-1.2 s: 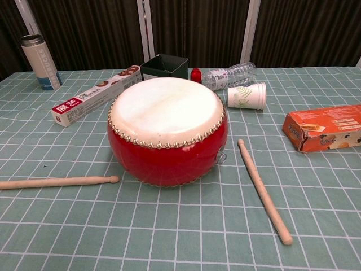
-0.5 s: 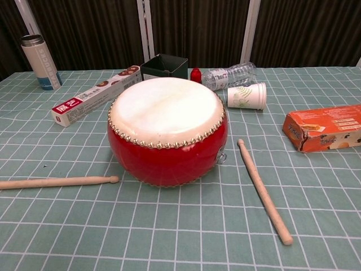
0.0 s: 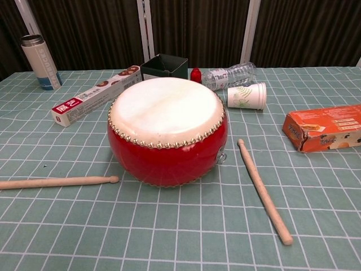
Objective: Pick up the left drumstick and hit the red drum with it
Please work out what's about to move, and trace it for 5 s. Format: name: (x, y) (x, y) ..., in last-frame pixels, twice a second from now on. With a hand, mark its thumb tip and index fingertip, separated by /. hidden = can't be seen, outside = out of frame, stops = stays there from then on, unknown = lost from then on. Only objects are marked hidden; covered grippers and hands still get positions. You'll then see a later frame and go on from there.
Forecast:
wooden drumstick: (58, 182) (58, 182) (58, 182) (58, 182) (59, 182) (60, 181) (58, 142) (55, 93) (90, 43) (80, 107) (87, 66)
five-fingered robot hand: outside outside (17, 180)/(29, 160) (32, 185)/(41, 171) (35, 188)/(40, 178) (38, 185)/(41, 178) (30, 146)/(33, 137) (20, 97)/(23, 85) (65, 57)/(64, 43) (57, 116)/(59, 107) (64, 77)/(62, 64)

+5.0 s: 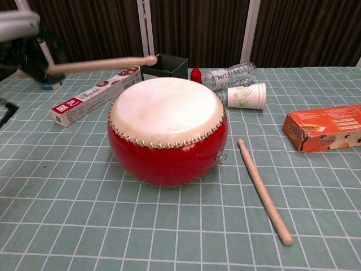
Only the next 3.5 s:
wooden drumstick: (87, 66) (90, 50) (85, 88) (67, 87) (47, 131) (54, 165) (69, 173) (69, 173)
five-fingered robot hand: (64, 77)/(62, 64) (72, 59)/(69, 48) (61, 96)/(62, 85) (40, 96)/(41, 84) (19, 136)/(23, 126) (15, 153)/(30, 144) (8, 139)/(38, 130) outside

